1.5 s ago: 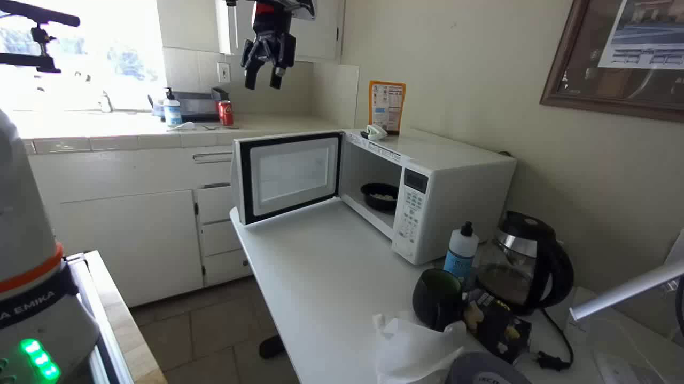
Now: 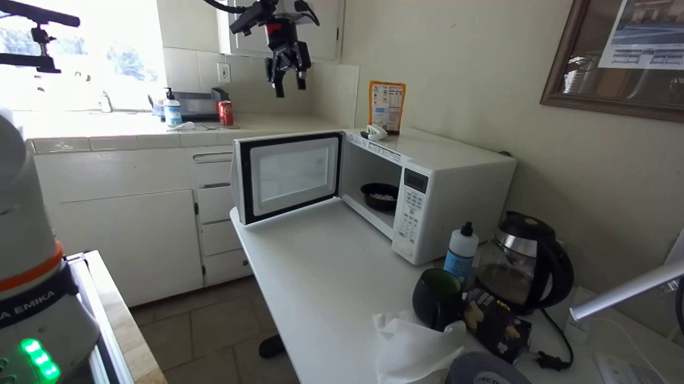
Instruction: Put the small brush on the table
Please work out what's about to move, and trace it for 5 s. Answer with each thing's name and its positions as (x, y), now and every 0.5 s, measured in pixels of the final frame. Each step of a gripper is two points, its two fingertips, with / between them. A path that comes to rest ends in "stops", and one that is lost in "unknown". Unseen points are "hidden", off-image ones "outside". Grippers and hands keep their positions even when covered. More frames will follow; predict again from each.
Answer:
small white and green scrub brush: (375, 132) (375, 132) (375, 132) (375, 132) (375, 132) (375, 132) (375, 132) (374, 132) (373, 132) (375, 119) (377, 106)
gripper: (303, 89)/(283, 97) (338, 98)/(321, 111) (350, 107)/(333, 123) (358, 103)/(341, 120) (367, 109)/(349, 127) (366, 109)/(348, 127) (366, 117)/(349, 134) (368, 130)/(357, 140) (365, 134)/(361, 137) (373, 121)/(369, 125) (380, 106)/(374, 108)

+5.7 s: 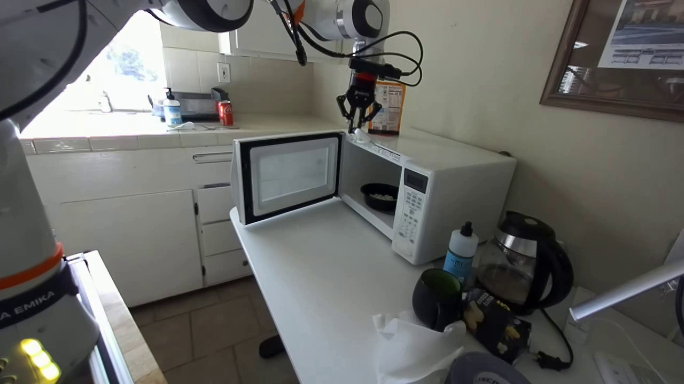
small white and green scrub brush: (359, 138) (349, 175) (333, 216) (330, 230) (330, 238) (327, 257) (325, 276) (333, 288) (339, 297) (349, 302) (353, 304)
gripper: (358, 135)/(352, 134) (345, 171)/(338, 168) (330, 211)/(324, 206) (330, 220)/(324, 215) (318, 222)/(312, 217) (312, 254)/(308, 247) (326, 263)/(322, 256) (334, 276)/(331, 269) (340, 287)/(338, 279) (353, 291)/(352, 283) (358, 301)/(357, 292)

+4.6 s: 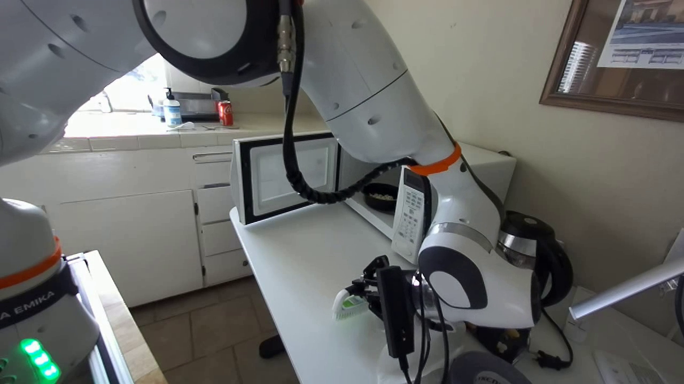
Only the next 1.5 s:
gripper: (355, 294)/(354, 285) (359, 302)/(358, 290) (385, 295)/(376, 258) (377, 237)/(355, 201)

